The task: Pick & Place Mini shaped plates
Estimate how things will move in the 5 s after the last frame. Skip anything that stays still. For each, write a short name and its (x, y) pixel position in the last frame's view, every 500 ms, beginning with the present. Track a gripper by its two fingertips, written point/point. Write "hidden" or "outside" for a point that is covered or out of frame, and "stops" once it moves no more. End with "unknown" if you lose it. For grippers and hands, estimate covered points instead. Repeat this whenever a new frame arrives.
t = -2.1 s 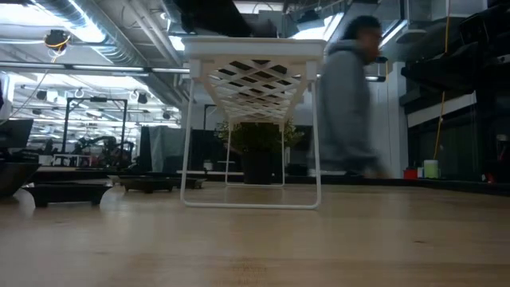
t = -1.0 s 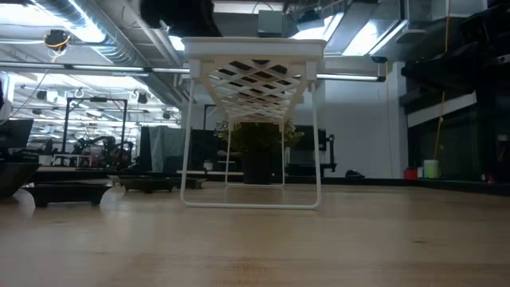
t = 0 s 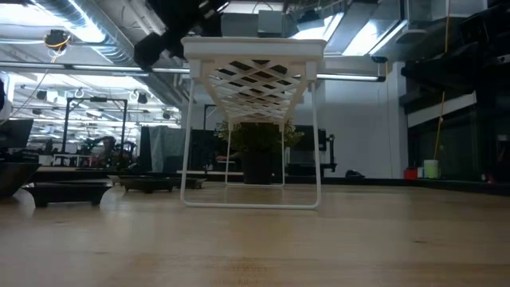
black rounded mini plate: (257, 65) (259, 59) (261, 53) (262, 39) (256, 27) (249, 33) (252, 54) (255, 66) stops
robot's left gripper: (228, 67)/(217, 76) (238, 75)/(228, 84) (236, 70)/(232, 73) (232, 64)/(232, 64) (234, 40)/(234, 40) (221, 51)/(221, 52) (222, 59)/(221, 60) (223, 58)/(220, 60) (221, 49)/(216, 51) (192, 44)/(187, 46) (175, 65)/(171, 67)

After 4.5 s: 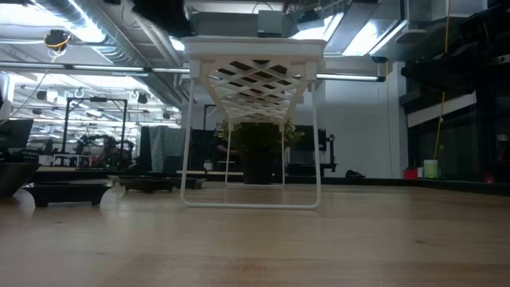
robot's left gripper: (192, 44)/(187, 46) (175, 65)/(171, 67) (152, 98)/(150, 100) (132, 131)/(130, 134) (127, 152)/(123, 155) (126, 161)/(124, 165) (137, 158)/(137, 161) (133, 165)/(135, 169) (128, 171)/(132, 176) (127, 174)/(130, 181) (126, 177)/(128, 184)

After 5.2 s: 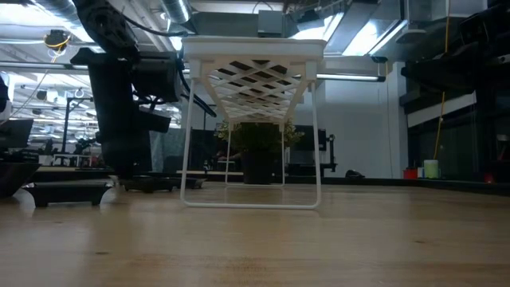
black square mini plate: (131, 181) (137, 180) (160, 137) (181, 84) (205, 51) (226, 17) (241, 7) (258, 20) (260, 28) (257, 43) (258, 50)
robot's left gripper: (127, 178)/(128, 182) (130, 175)/(130, 175) (156, 132)/(156, 132) (173, 81)/(173, 81) (197, 48)/(197, 48) (208, 15)/(208, 16) outside (246, 8)/(246, 8) (237, 22)/(237, 22) (235, 35)/(233, 37) outside

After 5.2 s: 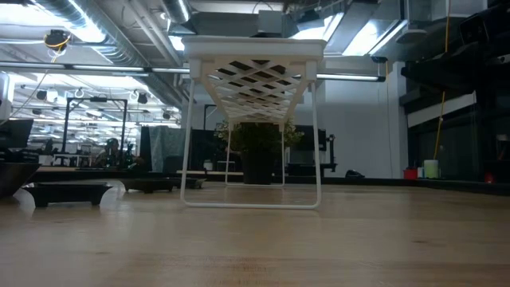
black footed mini plate: (148, 185) (148, 185) (148, 185) (148, 185) (148, 185) (148, 185) (148, 185) (149, 184) (149, 175) (141, 158) (147, 125)
black hexagonal mini bowl: (3, 179) (3, 179) (3, 179) (3, 179) (3, 179) (4, 180) (6, 180) (9, 180) (14, 180) stops
robot's left gripper: outside (128, 53)/(117, 48) (116, 107)/(106, 108) (134, 135)/(126, 140) (121, 160)/(111, 167) (126, 171)/(116, 177) (135, 183)/(125, 189) (130, 185)/(130, 185) (127, 175)/(127, 175) (124, 156)/(124, 156) (129, 123)/(129, 123)

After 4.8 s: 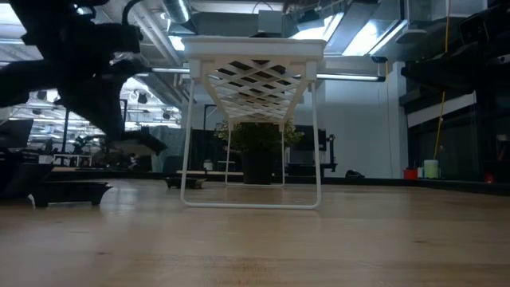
black footed mini plate: (138, 143) (160, 100) (191, 69) (213, 32) (228, 24) (243, 22) (258, 21) (261, 33) (261, 46) stops
robot's left gripper: (121, 138)/(121, 139) (146, 99)/(146, 99) (172, 66)/(172, 66) (199, 33)/(199, 33) (215, 5)/(215, 5) (227, 5)/(227, 5) (241, 17)/(241, 17) (237, 25)/(236, 26) (235, 15)/(229, 17) outside (19, 1)/outside

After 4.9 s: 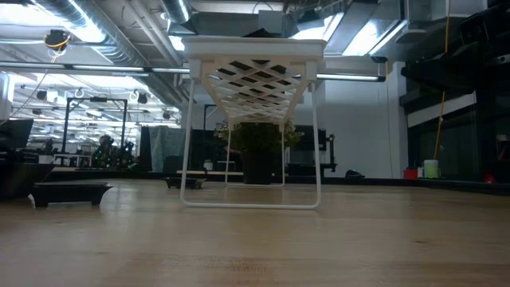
black hexagonal mini bowl: (14, 180) (14, 180) (14, 180) (14, 177) (18, 159) (22, 142) (44, 105) (95, 38) (134, 41) (197, 54) (217, 54)
robot's left gripper: outside outside outside outside outside outside (21, 70)/(21, 70) (84, 21)/(84, 21) (127, 27)/(127, 27) (193, 43)/(193, 43) (236, 37)/(236, 37)

